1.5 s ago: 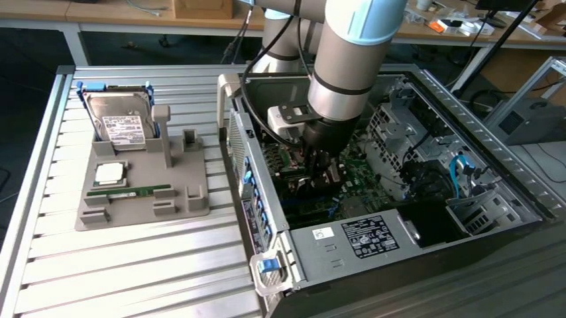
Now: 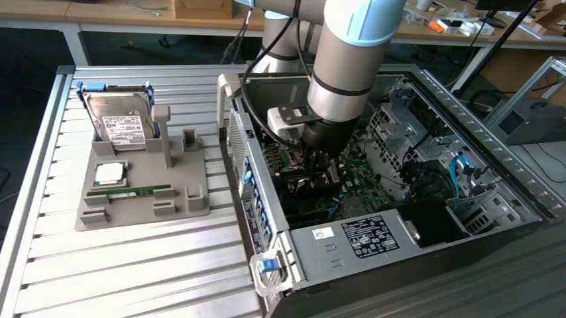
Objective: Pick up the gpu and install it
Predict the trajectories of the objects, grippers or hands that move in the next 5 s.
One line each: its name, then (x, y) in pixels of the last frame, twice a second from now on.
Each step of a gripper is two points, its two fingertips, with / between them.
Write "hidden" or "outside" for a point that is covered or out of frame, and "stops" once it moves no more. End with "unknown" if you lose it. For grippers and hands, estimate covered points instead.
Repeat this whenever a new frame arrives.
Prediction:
gripper: (308, 183)/(311, 190) (308, 183)/(311, 190) (307, 184)/(311, 191) (307, 184)/(310, 192) (306, 182)/(311, 193) (307, 179)/(312, 190) (308, 170)/(313, 180) (310, 172)/(310, 172) (321, 171)/(321, 171) (333, 170)/(333, 170) (338, 169)/(338, 170)

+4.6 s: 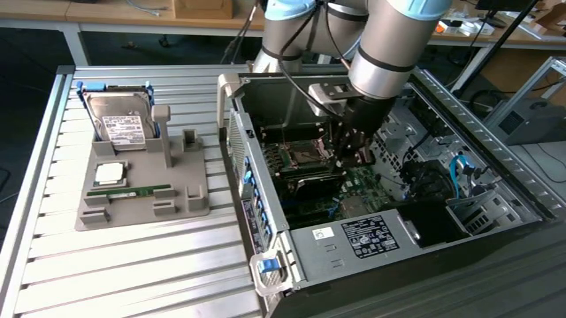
gripper: (335, 170)/(335, 170) (338, 169)/(338, 170) (331, 170)/(331, 171) (315, 173)/(315, 173) (303, 174)/(303, 175) (295, 176)/(295, 176) (291, 177)/(291, 177) (290, 177)/(290, 177) stops

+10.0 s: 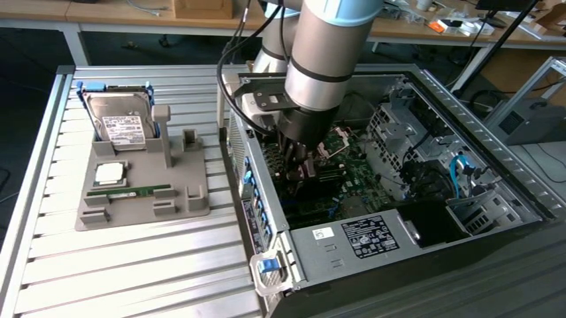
gripper: (286, 183)/(286, 183) (285, 183)/(286, 184) (285, 184)/(286, 184) (286, 184)/(286, 184) (286, 184)/(286, 184) (285, 185)/(285, 185) (287, 180)/(287, 180) (288, 179)/(289, 179) (302, 177)/(302, 178) (313, 176)/(313, 176) (321, 175)/(321, 175)

